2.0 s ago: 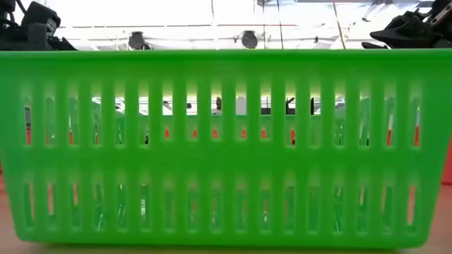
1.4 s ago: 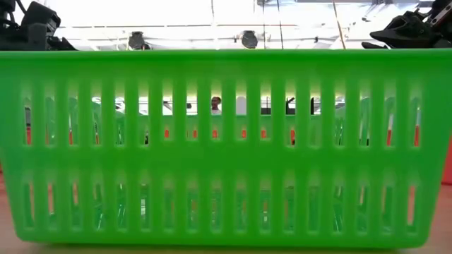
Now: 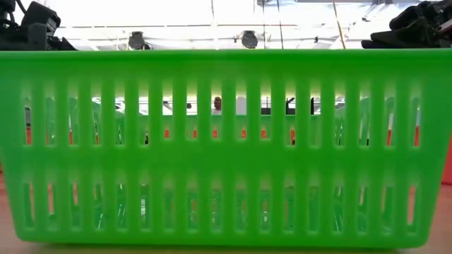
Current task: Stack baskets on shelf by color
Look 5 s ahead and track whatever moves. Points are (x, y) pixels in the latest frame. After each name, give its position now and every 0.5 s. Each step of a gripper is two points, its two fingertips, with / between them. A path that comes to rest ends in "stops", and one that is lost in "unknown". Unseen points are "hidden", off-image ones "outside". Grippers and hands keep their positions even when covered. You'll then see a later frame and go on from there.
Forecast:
left gripper: (90, 62)/(85, 64) (94, 59)/(89, 61) (108, 44)/(105, 46) (105, 25)/(104, 29) (105, 29)/(105, 33) (106, 32)/(105, 37) (107, 37)/(107, 41) (109, 42)/(108, 47) (109, 44)/(108, 48) stops
right gripper: (370, 35)/(361, 43) (364, 35)/(356, 42) (347, 51)/(345, 56) (332, 55)/(335, 62) (347, 76)/(362, 80) (364, 95)/(388, 97) (367, 115)/(391, 117) (369, 128)/(388, 128) (327, 112)/(342, 113) (286, 96)/(296, 97) (265, 91)/(272, 93)

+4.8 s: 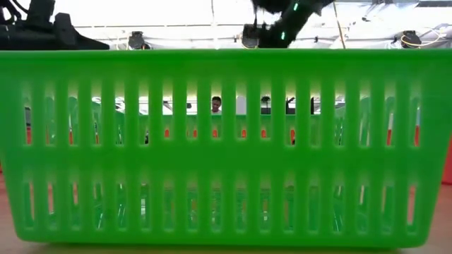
small black slotted basket: (263, 86) (269, 101) (275, 116) hidden (288, 100) (258, 81) (228, 61) (222, 60) (252, 85) (276, 110) hidden
left gripper: (109, 46)/(108, 49) (109, 48)/(108, 51) (109, 49)/(107, 54) (109, 51)/(107, 54) (109, 52)/(107, 56) (109, 52)/(107, 55) (109, 52)/(107, 55) (109, 52)/(107, 56) (108, 54)/(106, 58) (108, 56)/(106, 59) (107, 59)/(104, 62)
right gripper: (261, 86)/(268, 88) (271, 98)/(278, 100) (281, 111)/(288, 111) (268, 86)/(275, 88) (291, 104)/(299, 107) (268, 87)/(275, 90) (244, 69)/(251, 73) (240, 67)/(246, 71) (265, 86)/(271, 89) (285, 104)/(293, 105) (273, 94)/(287, 96)

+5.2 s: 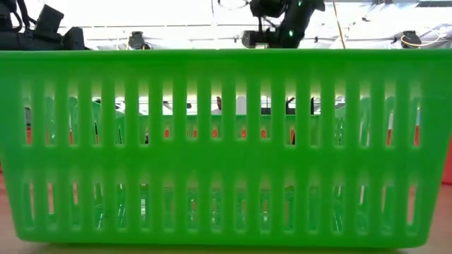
left gripper: (106, 61)/(103, 64) (97, 75)/(93, 78) (95, 92)/(86, 95) (99, 101)/(85, 104) (99, 103)/(76, 105) (101, 121)/(78, 123) (99, 124)/(81, 126) (100, 122)/(93, 124) (123, 115)/(116, 119) (131, 124)/(124, 128) (128, 130)/(121, 132)
right gripper: (266, 85)/(282, 88) (230, 62)/(240, 70) (185, 41)/(189, 46) (202, 56)/(208, 64) (243, 73)/(251, 78) (273, 69)/(280, 75) (282, 70)/(290, 76) (282, 69)/(289, 75) (278, 67)/(285, 73) (279, 69)/(286, 75) (285, 72)/(292, 78)

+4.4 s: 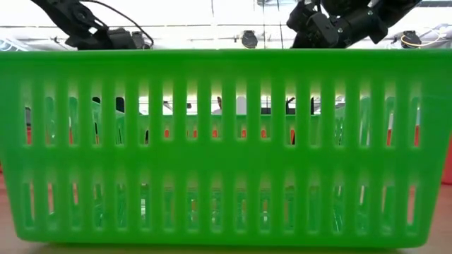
small black slotted basket: hidden hidden hidden hidden hidden hidden hidden hidden hidden (191, 34) (200, 36)
left gripper: (131, 123)/(124, 127) (129, 129)/(122, 132) (126, 134)/(119, 136) (124, 138)/(117, 140) (121, 140)/(114, 142) (103, 138)/(96, 140) (100, 125)/(93, 128) (130, 95)/(123, 98) (159, 66)/(154, 69) (185, 42)/(180, 46) (194, 41)/(189, 45)
right gripper: (278, 68)/(285, 75) (284, 71)/(291, 78) (289, 74)/(296, 80) (294, 77)/(301, 83) (294, 78)/(301, 84) (294, 78)/(301, 84) (292, 76)/(299, 82) (260, 53)/(265, 61) (229, 29)/(231, 40) (205, 13)/(205, 26) (208, 31)/(210, 39)

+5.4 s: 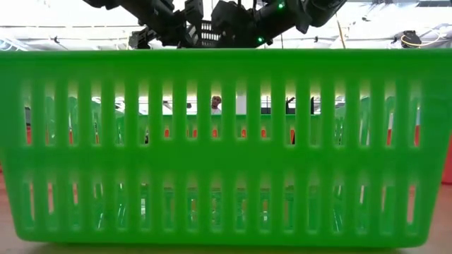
small black slotted basket: (208, 38) (254, 55) (275, 84) (281, 111) (284, 119) hidden hidden hidden hidden hidden hidden
left gripper: (201, 41)/(196, 45) (199, 26)/(193, 31) (201, 24)/(192, 31) (202, 29)/(191, 36) (193, 39)/(182, 46) (172, 66)/(157, 73) (150, 87)/(132, 93) (150, 92)/(130, 99) (164, 82)/(148, 90) (169, 78)/(155, 86) (172, 76)/(157, 84)
right gripper: (210, 45)/(214, 49) (250, 57)/(255, 60) (278, 81)/(284, 83) (291, 103)/(299, 105) (297, 102)/(309, 106) (308, 92)/(325, 97) (312, 97)/(332, 100) (316, 104)/(338, 104) (312, 102)/(331, 100) (312, 101)/(325, 100) (298, 83)/(307, 86)

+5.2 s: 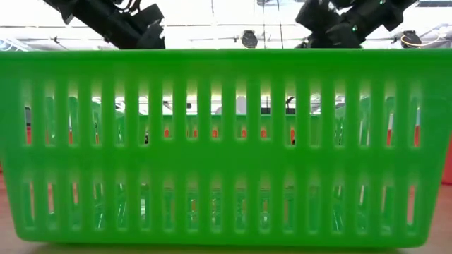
red plastic basket: (230, 147) (230, 147) (224, 124) (218, 95) (220, 117) (221, 130) (225, 134) stops
left gripper: (174, 75)/(159, 83) (186, 59)/(172, 67) (186, 58)/(173, 66) (184, 61)/(171, 69) (181, 65)/(167, 73) (179, 67)/(165, 75) (174, 68)/(160, 76) (170, 64)/(156, 72) (176, 59)/(162, 67) (183, 56)/(169, 64) (184, 55)/(169, 63)
right gripper: (289, 71)/(296, 76) (309, 101)/(331, 100) (273, 96)/(291, 97) (223, 83)/(232, 87) (232, 104)/(240, 107) (234, 114)/(246, 116) (232, 106)/(248, 108) (291, 82)/(308, 86) (374, 82)/(392, 85) outside outside

